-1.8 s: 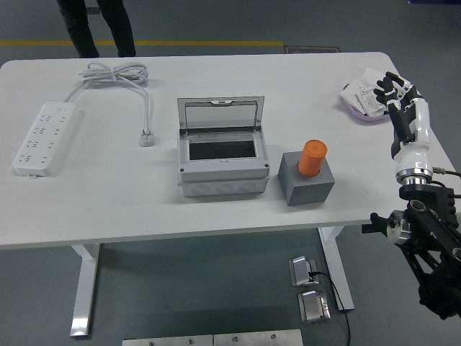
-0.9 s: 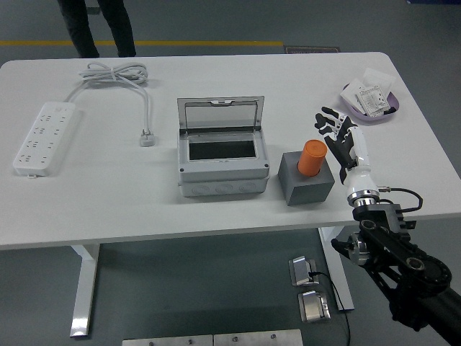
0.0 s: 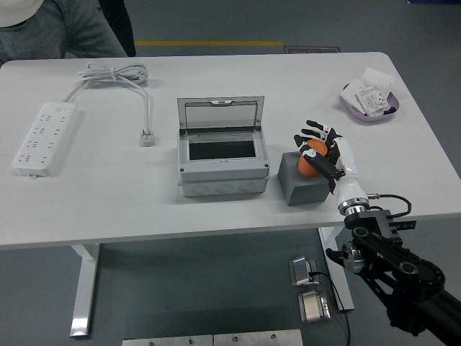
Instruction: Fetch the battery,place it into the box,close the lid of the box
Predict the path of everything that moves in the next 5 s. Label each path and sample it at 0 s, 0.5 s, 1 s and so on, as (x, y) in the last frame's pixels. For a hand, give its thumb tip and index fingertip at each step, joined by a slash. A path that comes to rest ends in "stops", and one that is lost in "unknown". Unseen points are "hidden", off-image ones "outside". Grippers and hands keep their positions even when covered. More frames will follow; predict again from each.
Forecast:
orange cylindrical battery: (312, 158) (312, 158) (311, 158) (312, 159) (313, 161) (315, 158) (312, 139) (291, 123) (255, 133) (233, 133) (227, 137)
black and white robot hand: (303, 153)/(308, 123) (300, 156)/(303, 126) (297, 159)/(301, 128) (298, 160)/(302, 131) (300, 157)/(301, 133) (302, 151)/(302, 132) (295, 133)/(294, 117) (269, 122)/(265, 107) (233, 142)/(228, 124) (213, 144)/(207, 125) (208, 146)/(202, 128)
human hand on the left: outside (105, 32)/(101, 37) (140, 48)/(134, 53) (166, 32)/(169, 34) (169, 35)/(172, 39) (179, 72)/(173, 77) (196, 123)/(178, 124) (198, 126)/(178, 124) (198, 125)/(179, 122) (198, 125)/(178, 130) (198, 125)/(178, 132)
human hand on the right: outside outside outside outside outside (248, 113)/(263, 117) (241, 122)/(261, 120) stops

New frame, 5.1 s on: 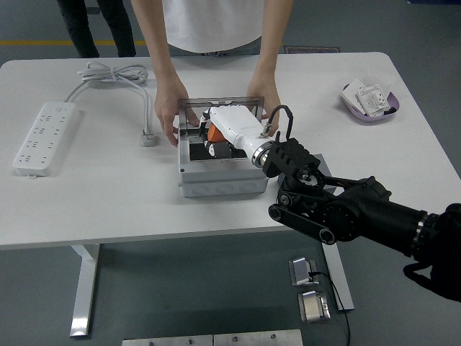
orange cylindrical battery: (227, 138) (228, 140) (229, 142) (228, 151) hidden hidden hidden hidden hidden hidden hidden
transparent hinged box lid: (220, 114) (220, 114) (220, 114) (220, 114) (220, 114) (220, 114) (220, 117) (221, 130) (222, 141) (222, 145) (222, 145)
black and white robot hand: (207, 146)/(201, 128) (209, 149)/(202, 132) (205, 150)/(200, 130) (197, 141)/(200, 113) (208, 97)/(216, 77) (213, 79)/(221, 65) (213, 100)/(221, 84) (211, 131)/(217, 114) (219, 141)/(223, 123) (272, 131)/(272, 108) (375, 125)/(373, 97)
human hand on the left: (197, 125)/(178, 132) (198, 125)/(178, 132) (198, 125)/(178, 132) (198, 125)/(178, 132) (198, 125)/(178, 132) (198, 125)/(178, 132) (198, 125)/(177, 132) (198, 125)/(177, 133) (198, 125)/(178, 134) (145, 71)/(131, 77) outside
human hand on the right: (241, 122)/(262, 118) (241, 122)/(262, 118) (241, 122)/(262, 118) (240, 122)/(262, 118) (240, 123)/(263, 119) (240, 123)/(262, 118) (240, 123)/(262, 120) (240, 123)/(262, 122) (241, 123)/(263, 123) (231, 105)/(247, 108) (86, 61)/(94, 66)

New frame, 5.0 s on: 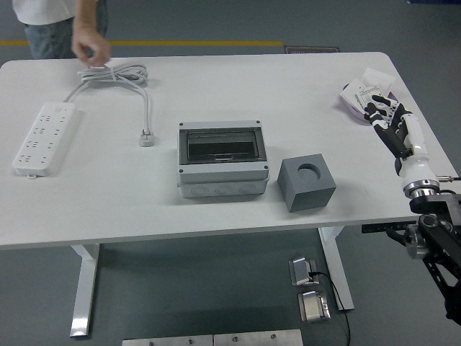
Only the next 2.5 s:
black and white robot hand: (375, 125)/(373, 97) (426, 112)/(425, 85) (431, 110)/(430, 82) (434, 108)/(431, 80) (438, 107)/(436, 79) (441, 108)/(439, 79)

